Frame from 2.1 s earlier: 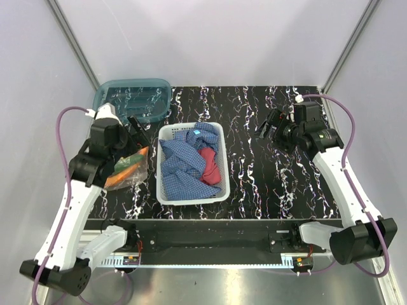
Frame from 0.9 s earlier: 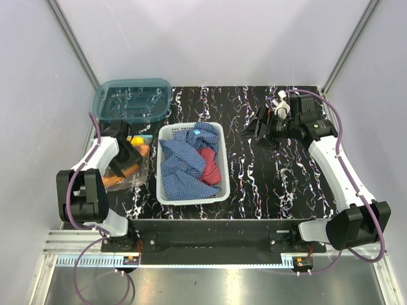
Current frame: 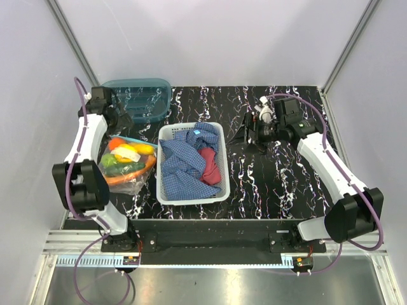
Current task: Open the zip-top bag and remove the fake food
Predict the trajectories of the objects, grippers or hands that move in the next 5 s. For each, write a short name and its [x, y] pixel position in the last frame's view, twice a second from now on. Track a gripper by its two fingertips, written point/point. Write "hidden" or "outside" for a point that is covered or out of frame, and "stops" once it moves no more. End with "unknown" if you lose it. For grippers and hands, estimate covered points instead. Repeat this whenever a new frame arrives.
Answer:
clear zip-top bag: [128, 165] [127, 165] [131, 174] [133, 176] [133, 176] [132, 173] [129, 156] [129, 138] [134, 152] stops
long yellow fake fruit: [141, 149] [141, 149] [144, 154] [146, 156] [146, 155] [146, 154] [148, 142] [150, 127] [150, 137] stops
dark red fake food slice with orange rim: [129, 173] [129, 173] [133, 184] [135, 189] [135, 188] [134, 187] [124, 170] [120, 147] [129, 163] stops
fake orange: [117, 145] [117, 145] [122, 157] [123, 159] [123, 158] [124, 156] [127, 143] [128, 135] [135, 147] stops
green fake apple: [109, 161] [109, 161] [117, 171] [120, 176] [120, 176] [120, 173] [115, 158] [114, 147] [127, 165] stops
robot's left gripper: [110, 138]/[128, 128] [101, 147]/[116, 137] [117, 164]/[129, 151] [105, 158]/[115, 145] [112, 149]/[117, 141] [115, 140]/[115, 140] [120, 118]/[120, 118] [128, 108]/[128, 108] [134, 116]/[134, 116] [135, 117]/[135, 117] [140, 119]/[140, 119]
robot's right gripper: [228, 145]/[241, 152] [222, 152]/[235, 157] [221, 151]/[234, 156] [220, 151]/[233, 156] [219, 147]/[232, 152] [214, 130]/[227, 135] [182, 102]/[195, 103] [153, 113]/[158, 108] [138, 133]/[142, 125] [139, 133]/[145, 120] [139, 130]/[143, 119]

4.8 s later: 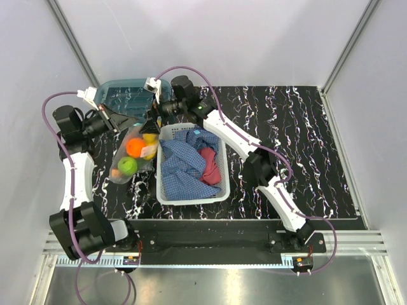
dark red fake food slice with orange rim: [128, 162] [132, 165] [130, 165] [130, 165] [130, 165] [132, 166] [134, 168] [134, 168] [135, 170] [133, 169] [130, 167]
green fake apple: [127, 166] [132, 168] [129, 168] [130, 169] [129, 169] [133, 170] [136, 172] [136, 172] [137, 174] [134, 174] [130, 172]
robot's left gripper: [138, 118]/[138, 118] [139, 117]/[139, 117] [123, 120]/[132, 118] [132, 128]/[135, 128] [133, 127]/[133, 127] [136, 127]/[136, 127] [139, 128]/[139, 128] stops
robot's right gripper: [139, 132]/[144, 118] [138, 126]/[138, 126] [139, 130]/[139, 130] [140, 128]/[140, 128] [140, 128]/[140, 128] [137, 124]/[138, 113] [137, 124]/[137, 114] [135, 128]/[134, 119] [136, 131]/[136, 127] [139, 131]/[138, 127] [140, 129]/[140, 129]

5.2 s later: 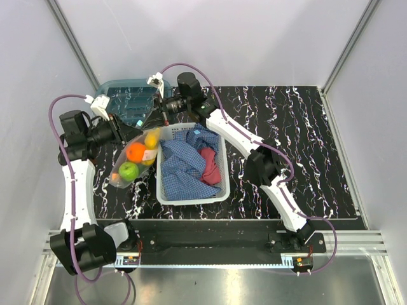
clear zip-top bag: [135, 156] [136, 156] [136, 156] [136, 156] [136, 156] [135, 155] [129, 147] [129, 142] [135, 148] stops
long yellow fake fruit: [152, 139] [152, 138] [151, 137] [151, 137] [151, 137] [151, 138] [154, 138] [146, 144] [146, 152] [144, 159] [142, 164]
dark red fake food slice with orange rim: [129, 166] [129, 165] [130, 166] [130, 166] [130, 166] [130, 167] [121, 160] [122, 153] [131, 158] [132, 161] hidden
fake orange: [135, 152] [136, 151] [136, 152] [136, 152] [136, 152] [135, 152] [126, 146] [118, 142] [124, 147] [127, 148] [128, 147]
green fake apple: [128, 171] [129, 171] [130, 171] [131, 172] [131, 172] [130, 172] [112, 163] [103, 151] [113, 155] [116, 152] [119, 142]
robot's left gripper: [140, 130]/[142, 130] [142, 128]/[142, 128] [142, 128]/[142, 128] [143, 128]/[143, 128] [143, 127]/[143, 127] [138, 124]/[138, 124] [121, 117]/[121, 117] [102, 113]/[102, 113] [108, 121]/[108, 121] [118, 121]/[118, 121] [123, 120]/[123, 120]
robot's right gripper: [141, 128]/[141, 128] [140, 126]/[140, 124] [139, 124]/[138, 120] [139, 124]/[138, 121] [139, 125]/[139, 124] [140, 123]/[140, 123] [145, 127]/[145, 127] [155, 139]/[155, 139] [165, 157]/[165, 157] [163, 158]/[169, 156] [152, 147]/[159, 146]

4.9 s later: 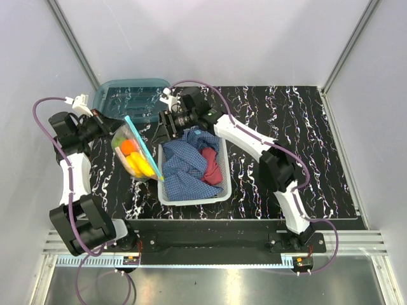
clear zip-top bag: [136, 151] [135, 151] [135, 151] [135, 151] [135, 151] [135, 151] [134, 149] [135, 149] [136, 151] [140, 155] [143, 157]
fake orange: [128, 147] [127, 147] [127, 147] [128, 147] [128, 147] [129, 147] [129, 144] [131, 144] [133, 146] [136, 148] [139, 149]
green fake apple: [120, 142] [117, 141] [118, 141] [118, 141] [119, 141] [120, 141] [123, 138] hidden hidden [130, 144] [131, 142]
robot's left gripper: [123, 121]/[123, 121] [123, 120]/[123, 120] [124, 120]/[124, 120] [125, 121]/[125, 121] [125, 121]/[125, 121] [126, 121]/[126, 121] [110, 131]/[126, 120] [121, 148]/[137, 138] [131, 150]/[131, 150] [127, 154]/[127, 154] [133, 153]/[133, 153]
robot's right gripper: [152, 144]/[159, 143] [146, 151]/[153, 150] [141, 154]/[145, 154] [144, 156]/[152, 154] [148, 149]/[152, 148] [145, 156]/[147, 155] [141, 152]/[141, 152] [142, 152]/[142, 152] [142, 152]/[142, 152] [158, 155]/[158, 155] [164, 151]/[170, 150]

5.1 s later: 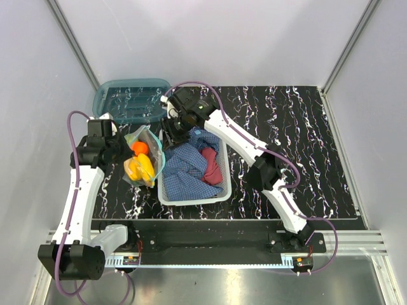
clear zip-top bag: [143, 157] [144, 157] [142, 158] [140, 159] [139, 159] [136, 161] [139, 164] [141, 165] [141, 167] [141, 169] [144, 172]
long yellow fake fruit: [146, 166] [147, 166] [148, 166] [147, 166] [145, 151] [142, 112] [153, 96] [154, 92] [155, 105] [152, 112] [151, 112]
dark red fake food slice with orange rim: [149, 167] [149, 167] [148, 169] [146, 170] [145, 172] [145, 175] [147, 177] [149, 177] [148, 179] [148, 180] [150, 182]
fake orange: [139, 149] [141, 149] [140, 149] [140, 150] [138, 152] [137, 158] [141, 159] [143, 159] [139, 162] [138, 163] [142, 163]
green fake apple: [132, 142] [132, 141] [132, 140] [133, 140] [132, 144] [132, 151] [136, 152] [138, 152] [133, 157] [133, 158] [136, 158]
robot's left gripper: [133, 153]/[133, 153] [136, 152]/[136, 152] [139, 151]/[139, 151] [141, 153]/[141, 153] [125, 154]/[125, 154] [123, 157]/[123, 157] [122, 158]/[122, 158] [125, 158]/[125, 158] [125, 156]/[125, 156] [127, 159]/[127, 159] [132, 161]/[132, 161]
robot's right gripper: [163, 151]/[170, 149] [144, 154]/[150, 154] [144, 164]/[155, 164] [144, 170]/[148, 170] [145, 163]/[150, 161] [139, 110]/[145, 109] [155, 101]/[160, 101] [152, 91]/[156, 90] [149, 102]/[163, 97] [148, 104]/[163, 102] [149, 164]/[163, 161]

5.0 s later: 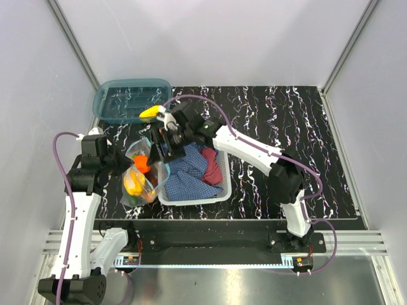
clear zip-top bag: [144, 172] [144, 172] [144, 170] [141, 168] [141, 169] [139, 172] [140, 175] [139, 174] [138, 165] [144, 161] [144, 159]
dark red fake food slice with orange rim: [150, 182] [150, 182] [150, 181] [151, 181] [148, 182] [148, 181] [150, 182] [148, 176] [145, 167] stops
fake orange: [142, 163] [143, 163] [144, 161] [144, 161] [146, 159] [146, 158] [147, 161] hidden [139, 164] [141, 154] hidden
green fake apple: [136, 158] hidden hidden [135, 163] [135, 162] hidden hidden hidden hidden [143, 147] [148, 145]
robot's left gripper: [132, 161]/[132, 161] [134, 161]/[134, 161] [137, 157]/[137, 157] [126, 145]/[133, 140] [137, 154]/[142, 150] [147, 170]/[153, 168] [148, 183]/[156, 180] [152, 179]/[152, 179] [145, 151]/[145, 151] [144, 165]/[144, 165] [142, 172]/[142, 172]
robot's right gripper: [149, 164]/[163, 161] [160, 170]/[173, 166] [163, 170]/[170, 168] [157, 160]/[157, 160] [153, 157]/[153, 157] [153, 158]/[153, 158] [153, 159]/[153, 159] [152, 160]/[152, 160] [153, 163]/[153, 163] [158, 155]/[158, 155] [160, 153]/[160, 153]

